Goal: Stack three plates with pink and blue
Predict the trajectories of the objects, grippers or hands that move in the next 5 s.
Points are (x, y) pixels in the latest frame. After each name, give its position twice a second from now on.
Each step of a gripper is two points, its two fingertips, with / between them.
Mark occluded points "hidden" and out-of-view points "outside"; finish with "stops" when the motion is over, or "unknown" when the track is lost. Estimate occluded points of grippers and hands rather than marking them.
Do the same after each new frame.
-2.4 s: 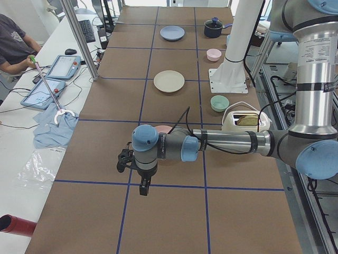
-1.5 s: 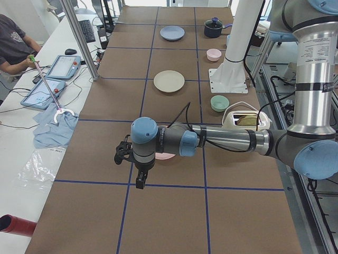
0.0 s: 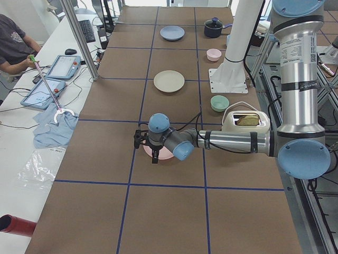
pink plate: (162, 142) (162, 142) (162, 142) (162, 142) (162, 141) (162, 136) (163, 131) (160, 107) (159, 86) (164, 82) (169, 78)
robot's left gripper: (154, 160)/(156, 144) (162, 162)/(163, 147) (164, 160)/(164, 151) (164, 160)/(165, 154) (163, 161)/(164, 157) (163, 158)/(163, 157) (161, 145)/(162, 144) (155, 119)/(155, 118) (163, 95)/(163, 94) (173, 87)/(173, 87) (178, 86)/(178, 85)
robot's right gripper: (172, 2)/outside (171, 2)/outside (171, 2)/outside (171, 2)/outside (171, 2)/outside (171, 2)/outside (170, 1)/outside (168, 1)/outside (168, 4)/(168, 1) (167, 8)/(167, 5) (167, 10)/(167, 6)

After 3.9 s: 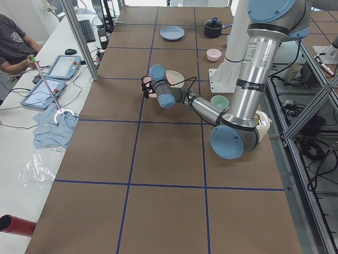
pink plate: (158, 86) (163, 82) (168, 78) (172, 76) (171, 78) (170, 79) stops
blue plate: (172, 33) (172, 33) (172, 33) (172, 33) (172, 33) (172, 33) (172, 33) (172, 33) (170, 32) (167, 30) (165, 32)
robot's left gripper: (162, 97)/(162, 96) (173, 88)/(172, 87) (178, 86)/(177, 85) (177, 87)/(177, 86) (174, 89)/(171, 82) (173, 90)/(168, 79) (172, 90)/(167, 79) (170, 91)/(165, 79) (168, 95)/(164, 83) (162, 108)/(159, 96) (152, 128)/(153, 115)
robot's right gripper: (168, 4)/(168, 1) (167, 8)/(167, 4) (167, 10)/(167, 6) (168, 12)/(168, 9) (169, 16)/(168, 12) (170, 22)/(169, 18) (172, 25)/(170, 22) (172, 27)/(171, 24) (171, 27)/(171, 26) (169, 24)/(169, 24) (162, 21)/(162, 21)

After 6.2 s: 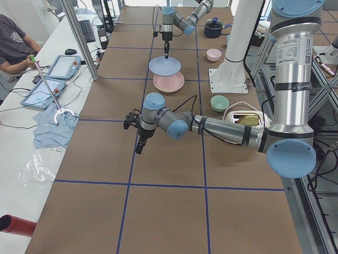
blue plate: (165, 66) (167, 73) (168, 79) stops
robot's left gripper: (138, 153)/(144, 140) (138, 153)/(144, 140) (138, 154)/(144, 141) (137, 155)/(143, 142) (133, 165)/(141, 151) (133, 183)/(144, 168) (137, 190)/(147, 173) (144, 191)/(152, 174) (148, 190)/(156, 172) (149, 191)/(156, 173) (151, 192)/(155, 173)
robot's right gripper: (166, 58)/(166, 58) (170, 65)/(170, 65) (168, 65)/(169, 64) (155, 47)/(157, 44) (157, 28)/(156, 23) (164, 15)/(163, 11) (167, 12)/(166, 8) (168, 6)/(168, 2) (170, 2)/outside stops

